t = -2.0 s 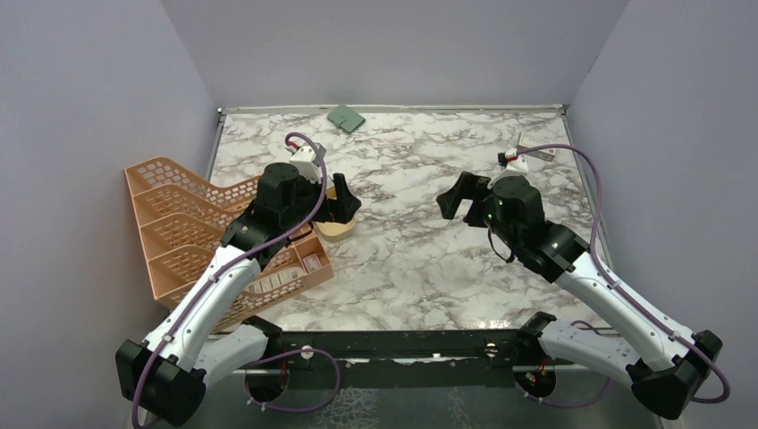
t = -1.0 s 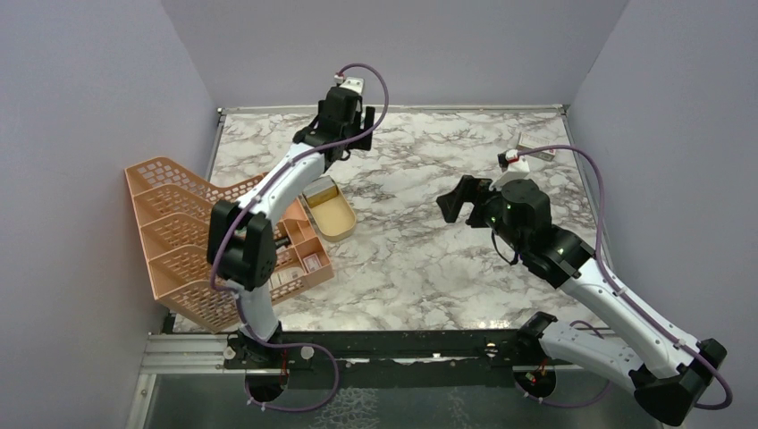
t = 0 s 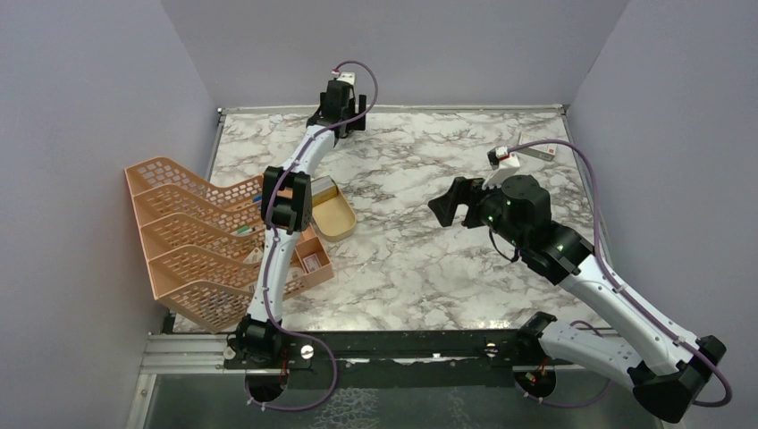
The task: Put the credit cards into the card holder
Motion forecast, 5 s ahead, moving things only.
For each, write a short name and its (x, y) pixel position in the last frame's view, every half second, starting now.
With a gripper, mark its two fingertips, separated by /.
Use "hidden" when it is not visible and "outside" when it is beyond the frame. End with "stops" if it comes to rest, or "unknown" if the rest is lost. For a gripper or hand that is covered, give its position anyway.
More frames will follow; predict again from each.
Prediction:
robot's left gripper: (333, 119)/(356, 120) (343, 126)/(361, 125) (356, 131)/(366, 128) (356, 131)/(361, 123) (354, 130)/(356, 126) (353, 127)/(353, 127) (353, 139)/(353, 139) (354, 147)/(361, 140) (337, 108)/(352, 99) (338, 120)/(350, 115) (339, 121)/(341, 121)
robot's right gripper: (431, 201)/(464, 197) (430, 201)/(462, 198) (433, 202)/(465, 199) (435, 203)/(468, 200) (436, 203)/(470, 200) (435, 205)/(469, 202) (437, 204)/(470, 203) (444, 209)/(476, 209) (441, 209)/(474, 209) stops

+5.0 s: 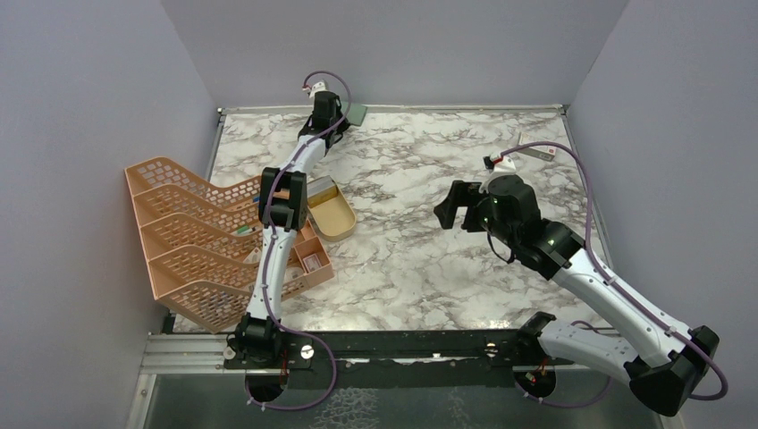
green card holder: (353, 115) (355, 124) (412, 171) (411, 225) (402, 244) (402, 245) (402, 245) (397, 248) (399, 237) (405, 235) (409, 236)
robot's left gripper: (339, 121)/(341, 121) (348, 133)/(350, 133) (398, 171)/(399, 170) (396, 226)/(397, 226) (388, 235)/(398, 237) (366, 207)/(387, 216) (344, 206)/(368, 216) (343, 207)/(364, 214) (361, 218)/(380, 225) (389, 232)/(403, 235) (397, 240)/(409, 242)
robot's right gripper: (437, 207)/(470, 207) (442, 205)/(474, 205) (451, 214)/(483, 214) (452, 229)/(482, 230) (433, 240)/(463, 239) (418, 245)/(431, 245) (406, 248)/(421, 247) (408, 247)/(411, 247) (411, 235)/(413, 235) stops

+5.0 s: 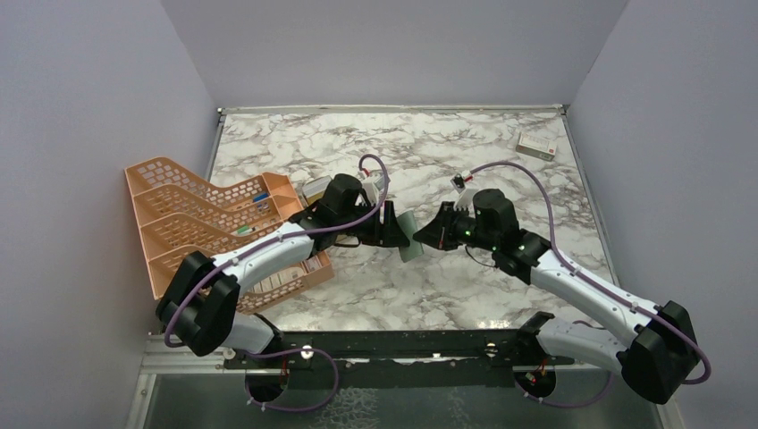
green card holder: (409, 236) (410, 237) (410, 242) (410, 250) (410, 257) (411, 258) (412, 258) (412, 258) (413, 256) (418, 256) (420, 262)
robot's left gripper: (397, 240)/(409, 242) (403, 239)/(408, 240) (401, 236)/(401, 236) (396, 239)/(396, 239) (395, 249)/(395, 249) (396, 250)/(396, 250) (398, 250)/(398, 250) (399, 250)/(399, 250) (397, 252)/(397, 252) (391, 256)/(391, 256) (384, 259)/(385, 259)
robot's right gripper: (414, 236)/(416, 236) (414, 239)/(415, 238) (414, 238)/(415, 238) (425, 249)/(426, 249) (431, 260)/(447, 261) (424, 265)/(443, 266) (413, 264)/(433, 263) (404, 269)/(423, 266) (418, 255)/(425, 254) (439, 256)/(442, 256) (448, 266)/(450, 266)

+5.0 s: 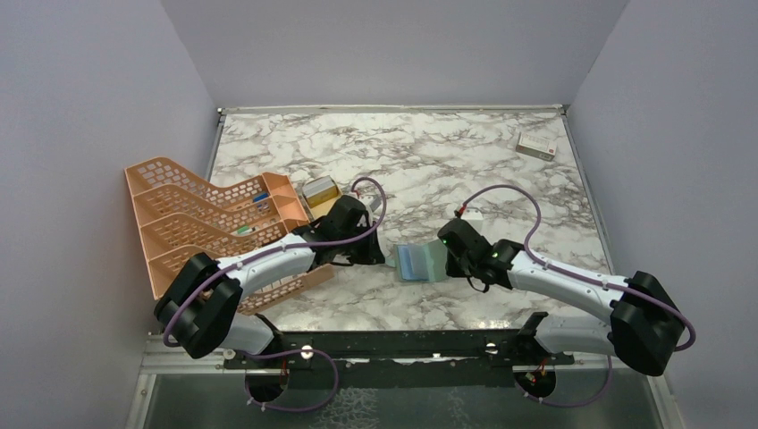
robot's left gripper: (384, 260)/(384, 260) (383, 248)/(400, 250) (394, 248)/(412, 249) (396, 252)/(414, 253) (395, 255)/(413, 256) (395, 256)/(413, 257) (399, 257)/(416, 256) (404, 258)/(419, 256) (409, 258)/(417, 257) stops
robot's right gripper: (448, 265)/(451, 265) (444, 266)/(446, 266) (442, 269)/(443, 269) (441, 268)/(443, 268) (441, 268)/(443, 268) (441, 268)/(443, 268) (442, 270)/(443, 270) (440, 271)/(442, 271) (440, 271)/(443, 272) (433, 261)/(442, 261) (423, 258)/(432, 259)

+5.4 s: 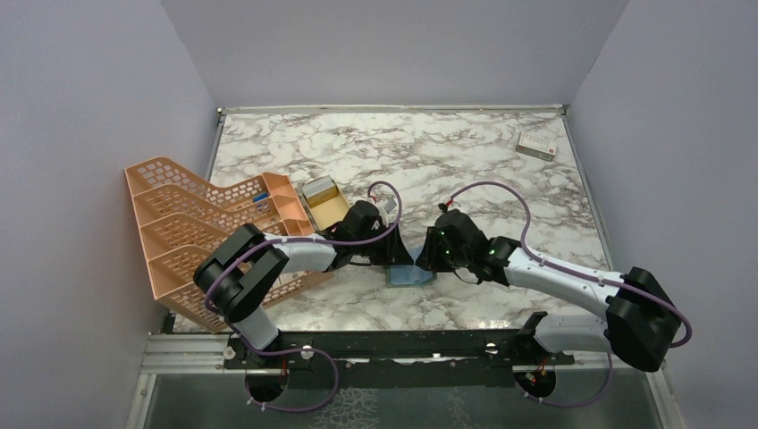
robot's left gripper: (407, 262)/(413, 262) (395, 257)/(402, 257) (373, 213)/(387, 214) (328, 194)/(346, 203) (320, 174)/(335, 189) (319, 183)/(329, 196) (316, 182)/(324, 194) (316, 184)/(321, 190) (320, 188)/(320, 189) (339, 183)/(339, 183) (369, 185)/(369, 185)

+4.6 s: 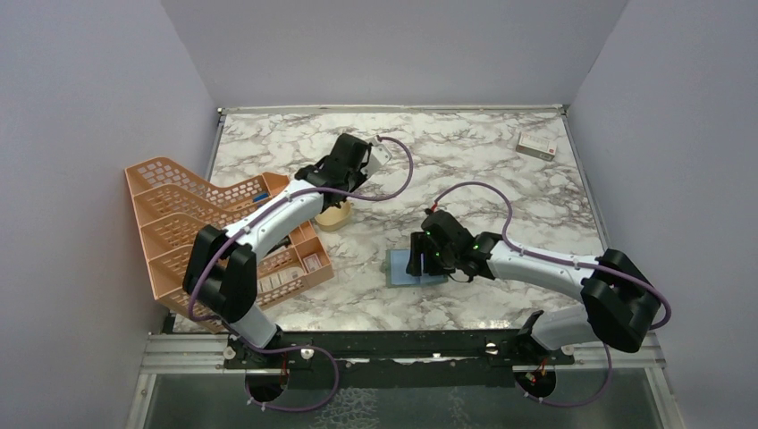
gold credit card: hidden (369, 186) (394, 226) (407, 253) (412, 264) (414, 266) (416, 267) (419, 268) stops
robot's left gripper: (340, 182)/(340, 182) (371, 186)/(371, 186) (389, 222)/(389, 222) (406, 247)/(406, 247) (409, 261)/(409, 261) (410, 265)/(410, 265) (410, 266)/(410, 266) (414, 263)/(414, 263) stops
robot's right gripper: (408, 270)/(428, 268) (420, 264)/(430, 263) (430, 263)/(436, 263) (437, 272)/(443, 272) (439, 274)/(444, 274) (438, 274)/(443, 273) (438, 274)/(443, 274) (438, 274)/(443, 274) (439, 270)/(451, 270) stops

